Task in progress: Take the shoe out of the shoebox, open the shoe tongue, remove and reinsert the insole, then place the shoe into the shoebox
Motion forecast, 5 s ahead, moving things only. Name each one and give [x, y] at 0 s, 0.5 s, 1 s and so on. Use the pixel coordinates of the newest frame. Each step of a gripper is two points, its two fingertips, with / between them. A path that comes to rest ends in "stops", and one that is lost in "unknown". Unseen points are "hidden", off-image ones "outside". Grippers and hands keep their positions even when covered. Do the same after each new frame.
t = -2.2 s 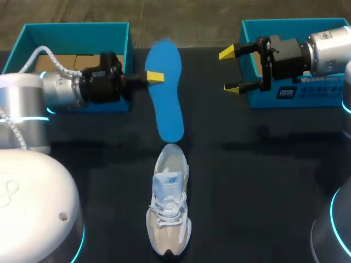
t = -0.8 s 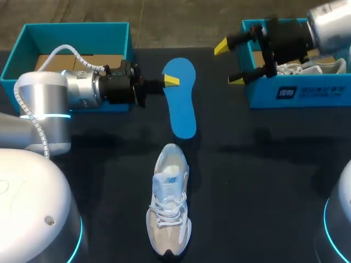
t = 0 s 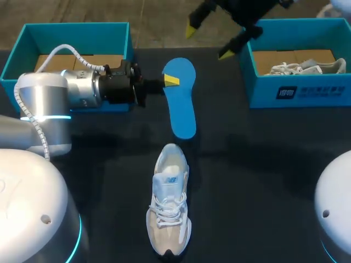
blue and black insole: [180, 96] [180, 96] [180, 96] [180, 96] [180, 96] [180, 96] [180, 96] [180, 96] [177, 91] [174, 75] [172, 64]
robot's left gripper: [179, 83]/[179, 82] [179, 83]/[179, 82] [179, 83]/[179, 82] [179, 83]/[179, 82] [179, 83]/[179, 82] [179, 83]/[179, 82] [179, 83]/[179, 82] [179, 83]/[179, 82] [176, 80]/[175, 78] [173, 70]/[173, 70] [172, 66]/[172, 67]
robot's right gripper: [186, 38]/[216, 56] [165, 48]/[203, 56] [156, 55]/[195, 56] [163, 49]/[202, 52] [179, 53]/[214, 65] [193, 52]/[220, 71] [201, 54]/[218, 79] [208, 57]/[214, 84] [209, 60]/[212, 87] stops

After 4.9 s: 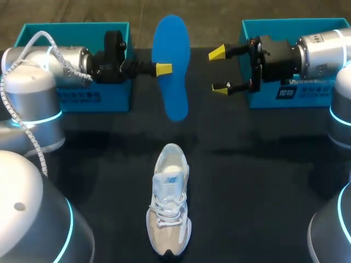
blue and black insole: [172, 64] [170, 64] [169, 65] [169, 68] [170, 74] [171, 77] [173, 78] [175, 78] [178, 79] stops
robot's left gripper: [172, 66]/[172, 67] [173, 66]/[173, 68] [167, 65]/[167, 67] [169, 70]/[169, 72] [169, 72]/[169, 74] [169, 75]/[169, 77] [172, 76]/[171, 77] [176, 78]/[176, 79] [178, 78]/[177, 79] stops
robot's right gripper: [209, 59]/[212, 86] [209, 59]/[212, 86] [209, 59]/[212, 86] [209, 59]/[212, 86] [209, 59]/[212, 86] [209, 59]/[212, 86] [206, 62]/[210, 87] [195, 74]/[199, 91] [187, 79]/[189, 89] [185, 83]/[187, 91] [183, 84]/[184, 91]

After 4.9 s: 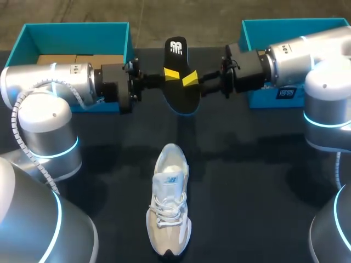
blue and black insole: [180, 79] [180, 79] [180, 79] [180, 79] [183, 80] [184, 81] [185, 82] [187, 86] [188, 89] [188, 92] [185, 96]
robot's left gripper: [179, 76]/[178, 78] [179, 76]/[179, 78] [179, 76]/[179, 78] [179, 75]/[178, 79] [165, 76]/[161, 99] [161, 76]/[155, 101] [151, 80]/[144, 110] [153, 88]/[139, 117] [153, 91]/[137, 120] [149, 103]/[134, 130] [152, 102]/[136, 128]
robot's right gripper: [183, 84]/[185, 91] [183, 86]/[184, 91] [182, 86]/[183, 90] [182, 88]/[182, 89] [188, 92]/[188, 93] [187, 92]/[188, 93] [187, 94]/[188, 94] [189, 105]/[189, 105] [190, 107]/[190, 108] [191, 111]/[191, 111] [188, 115]/[188, 115]

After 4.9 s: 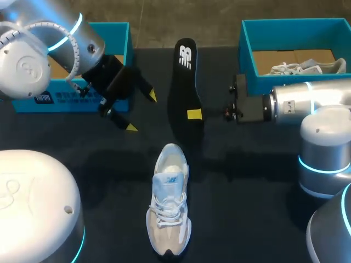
blue and black insole: [185, 94] [184, 101] [182, 108] [180, 114] [178, 118] [173, 121] [169, 122] [168, 125] [168, 128] [168, 132] [169, 137]
robot's left gripper: [152, 102]/[136, 128] [150, 113]/[135, 138] [150, 127]/[136, 150] [150, 131]/[135, 153] [148, 137]/[133, 159] [145, 146]/[131, 167] [145, 149]/[132, 170] [147, 150]/[133, 171] [143, 149]/[132, 171] [143, 154]/[132, 177] [144, 154]/[133, 177]
robot's right gripper: [188, 115]/[188, 115] [186, 123]/[186, 123] [181, 130]/[181, 130] [180, 135]/[180, 135] [178, 139]/[178, 139] [173, 142]/[173, 141] [170, 144]/[170, 143] [168, 145]/[168, 145] [167, 147]/[167, 147] [166, 148]/[166, 148] [168, 154]/[168, 154]

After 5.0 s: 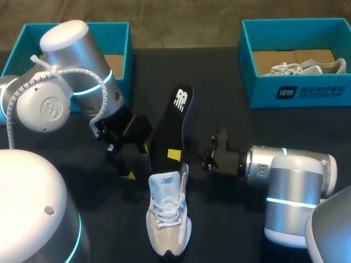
blue and black insole: [169, 137] [170, 132] [171, 127] [174, 127] [175, 131] [176, 137] [176, 141] [174, 144] [175, 146] [174, 150] [173, 153]
robot's right gripper: [168, 154]/[168, 154] [168, 152]/[168, 152] [170, 146]/[171, 145] [173, 148]/[173, 148] [175, 149]/[175, 149] [175, 153]/[175, 153] [175, 158]/[175, 158] [173, 160]/[174, 160] [173, 163]/[174, 163] [174, 169]/[174, 169] [171, 172]/[172, 172]

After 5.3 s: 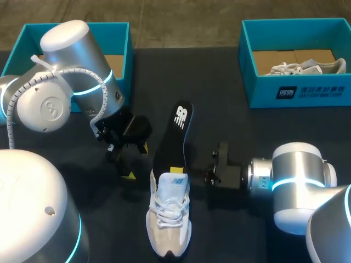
blue and black insole: [172, 153] [169, 151] [167, 150] [167, 149] [168, 148] [167, 148] [168, 150] [168, 152] [169, 159] [169, 163] [168, 162]
robot's right gripper: [170, 172]/[171, 171] [168, 170]/[169, 170] [166, 168]/[168, 166] [165, 167]/[167, 164] [167, 166]/[168, 163] [164, 161]/[165, 158] [162, 157]/[163, 155] [164, 160]/[164, 159] [166, 169]/[166, 168] [165, 172]/[165, 172] [162, 171]/[163, 168]

